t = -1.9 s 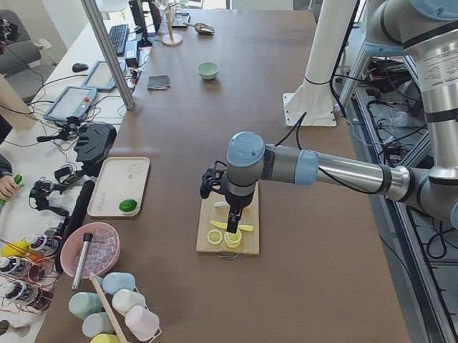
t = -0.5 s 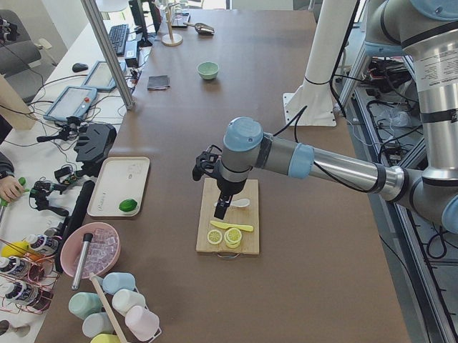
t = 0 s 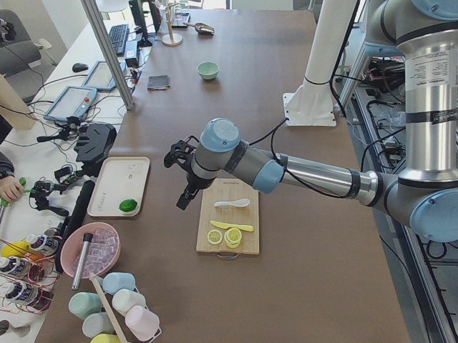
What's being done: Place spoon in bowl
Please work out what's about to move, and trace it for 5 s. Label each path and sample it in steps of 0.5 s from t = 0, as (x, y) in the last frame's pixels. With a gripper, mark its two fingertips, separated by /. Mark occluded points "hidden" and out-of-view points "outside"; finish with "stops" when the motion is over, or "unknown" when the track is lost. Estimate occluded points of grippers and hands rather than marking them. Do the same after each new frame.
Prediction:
light green bowl: (208, 70) (208, 70) (208, 70) (208, 70) (208, 70) (208, 70) (211, 77) (215, 91) (218, 101) stops
robot's left gripper: (183, 207)/(198, 187) (181, 199)/(195, 179) (183, 198)/(197, 179) (184, 199)/(198, 180) (185, 202)/(199, 182) (185, 204)/(199, 184) (185, 204)/(199, 185) (186, 203)/(200, 183) (187, 202)/(201, 182) (188, 201)/(201, 180) (204, 199)/(208, 177)
robot's right gripper: outside (221, 18)/(224, 15) (214, 47)/(219, 43) (215, 63)/(219, 60) (214, 68)/(216, 66) (215, 68)/(215, 68) (217, 69)/(217, 69) (227, 88)/(227, 88) (226, 98)/(228, 97) (219, 93)/(227, 88) (214, 60)/(221, 53)

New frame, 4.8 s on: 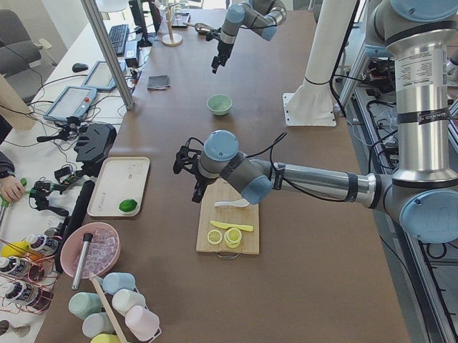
white spoon: (233, 203) (233, 203) (233, 203) (233, 203) (233, 203) (233, 203) (233, 202) (233, 200) (232, 196) (221, 162) (211, 132)
robot's left gripper: (196, 197)/(204, 175) (213, 203)/(215, 182) (218, 205)/(218, 187) (215, 205)/(215, 193) (216, 206)/(216, 196) (218, 208)/(218, 198) (220, 208)/(220, 199) (221, 207)/(221, 200) (220, 199)/(220, 196) (210, 169)/(210, 166) (205, 131)/(204, 128)
robot's right gripper: (215, 75)/(223, 69) (217, 40)/(221, 34) (224, 16)/(224, 10) (229, 6)/(227, 1) (230, 4)/outside (230, 4)/outside (231, 5)/outside (231, 5)/outside (231, 5)/outside (233, 5)/outside (235, 5)/outside

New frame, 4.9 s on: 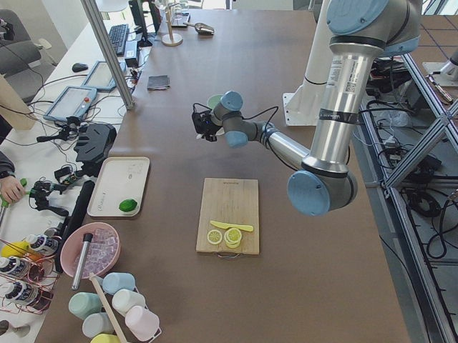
white spoon: (211, 134) (213, 125) (214, 117) (215, 109) stops
robot's left gripper: (204, 138)/(203, 134) (211, 108)/(210, 105) (213, 106)/(211, 103) (217, 112)/(213, 99) (221, 118)/(219, 105) (211, 134)/(216, 121) (197, 184)/(210, 167) (208, 223)/(220, 202) (217, 228)/(227, 204) (231, 238)/(238, 212) (233, 242)/(240, 216)

